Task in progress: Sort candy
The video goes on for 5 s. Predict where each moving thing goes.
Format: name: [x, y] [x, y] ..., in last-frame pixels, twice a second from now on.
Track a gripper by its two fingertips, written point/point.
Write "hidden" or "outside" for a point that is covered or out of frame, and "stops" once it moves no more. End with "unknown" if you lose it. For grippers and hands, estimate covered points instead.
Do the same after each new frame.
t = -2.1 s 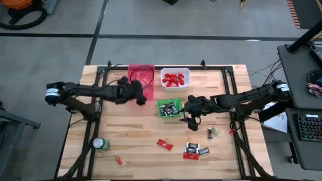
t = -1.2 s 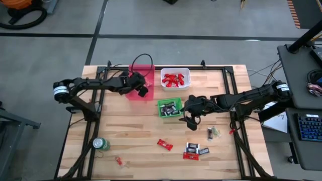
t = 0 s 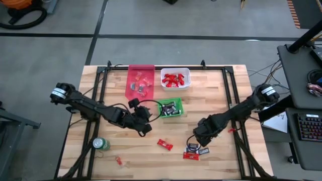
dark mini chocolate bar: hidden hidden hidden hidden [172, 108] [166, 109] stops
robot's left gripper: [150, 109]/[152, 113] [150, 109]/[152, 113] [151, 110]/[153, 113] [152, 110]/[154, 113] [152, 110]/[155, 114] [153, 118]/[155, 122] [142, 140]/[145, 142] [138, 150]/[140, 152] [135, 152]/[138, 155] [123, 161]/[126, 163] [119, 162]/[124, 167]
robot's right gripper: [208, 140]/[213, 135] [208, 138]/[212, 134] [208, 137]/[208, 137] [189, 128]/[189, 128] [174, 105]/[174, 104] [171, 106]/[174, 101] [171, 106]/[174, 101] [171, 106]/[174, 100] [170, 109]/[172, 103] [170, 113]/[172, 107] [169, 113]/[171, 106]

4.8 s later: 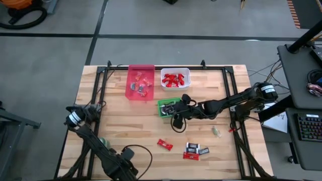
red candy in clear wrapper: hidden hidden hidden hidden hidden hidden [154, 138] [158, 137] [159, 130] stops
robot's left gripper: [121, 163]/[124, 166] [118, 163]/[124, 168] [118, 165]/[122, 169] [120, 166]/[120, 167] [127, 162]/[127, 162] [139, 152]/[139, 152] [152, 139]/[152, 139] [157, 141]/[157, 141] [159, 132]/[159, 132] stops
robot's right gripper: [169, 113]/[171, 107] [169, 113]/[171, 106] [169, 113]/[171, 106] [169, 114]/[171, 108] [170, 118]/[172, 112] [171, 127]/[172, 120] [168, 137]/[168, 129] stops

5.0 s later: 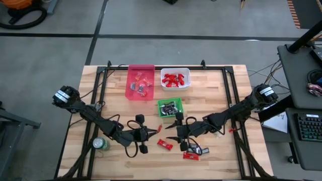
red candy in clear wrapper: [159, 128] [159, 123] hidden hidden hidden hidden hidden [142, 88] stops
robot's left gripper: [158, 131]/[158, 131] [158, 126]/[158, 126] [150, 103]/[150, 103] [142, 84]/[143, 85] [141, 83]/[144, 86] [140, 83]/[144, 86] [146, 91]/[148, 94] [148, 122]/[148, 125] [148, 123]/[148, 126] stops
robot's right gripper: [167, 137]/[166, 129] [167, 137]/[166, 129] [172, 131]/[172, 124] [173, 130]/[173, 122] [173, 130]/[173, 122] [173, 130]/[173, 122] [179, 127]/[180, 120] [202, 124]/[207, 119] [210, 131]/[215, 127] [214, 135]/[219, 130] [214, 135]/[216, 133]

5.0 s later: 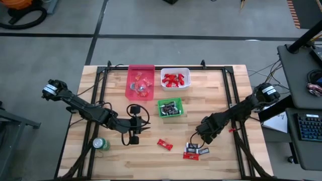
green candy in clear wrapper: hidden hidden hidden [160, 93] [150, 82] [149, 84] stops
robot's left gripper: [150, 124]/[150, 127] [150, 124]/[150, 126] [150, 115]/[150, 118] [147, 117]/[147, 120] [142, 122]/[142, 125] [141, 123]/[141, 125] [141, 122]/[142, 125] [147, 124]/[148, 129] [161, 139]/[161, 146] [166, 142]/[165, 149] [166, 141]/[164, 150]
robot's right gripper: [214, 135]/[216, 133] [211, 133]/[211, 132] [182, 119]/[182, 119] [161, 90]/[161, 90] [147, 81]/[147, 80] [144, 84]/[146, 80] [146, 87]/[148, 81] [160, 106]/[160, 97] [174, 120]/[173, 111] [175, 124]/[174, 115] [175, 124]/[174, 115]

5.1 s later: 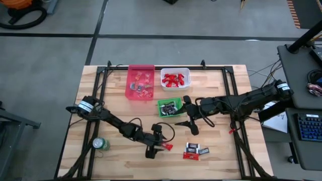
red chocolate bar: [165, 145] [165, 145] [166, 145] [167, 132] [169, 98] [170, 78] stops
robot's left gripper: [166, 140]/[164, 150] [165, 143]/[163, 149] [165, 145]/[164, 148] [165, 131]/[165, 135] [166, 93]/[168, 96] [170, 75]/[172, 78] [170, 74]/[174, 79] [174, 91]/[176, 98] [167, 112]/[168, 120] [165, 120]/[166, 128] [167, 119]/[168, 128]
robot's right gripper: [175, 124]/[174, 115] [176, 124]/[174, 116] [176, 125]/[174, 117] [181, 126]/[180, 118] [186, 122]/[186, 114] [186, 121]/[186, 113] [186, 121]/[186, 113] [190, 129]/[190, 121] [198, 147]/[197, 139] [206, 157]/[204, 148] [204, 154]/[202, 147]

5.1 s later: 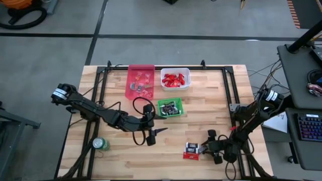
dark mini chocolate bar: [203, 149] [201, 148] [195, 138] [185, 119] [174, 104] [171, 107] stops
dark mini chocolate bar: [192, 145] [191, 144] [188, 143] [183, 141] stops
red chocolate bar: [191, 156] [191, 156] [191, 156] [191, 156] [191, 156] [191, 156] [191, 156] [191, 156] [189, 156] [187, 155] [185, 152]
robot's left gripper: [167, 119]/[168, 128] [167, 119]/[168, 128] [166, 115]/[168, 124] [161, 118]/[163, 126] [157, 123]/[158, 131] [151, 121]/[153, 129] [149, 121]/[151, 128] [150, 122]/[152, 130] [151, 124]/[153, 132] [151, 124]/[153, 132] [149, 114]/[153, 121]
robot's right gripper: [203, 152]/[202, 146] [202, 150]/[201, 148] [200, 145]/[199, 144] [187, 115]/[187, 114] [175, 107]/[175, 104] [174, 111]/[175, 106] [190, 137]/[189, 132] [191, 150]/[190, 144] [192, 159]/[191, 152] [190, 157]/[189, 152] [186, 153]/[186, 152]

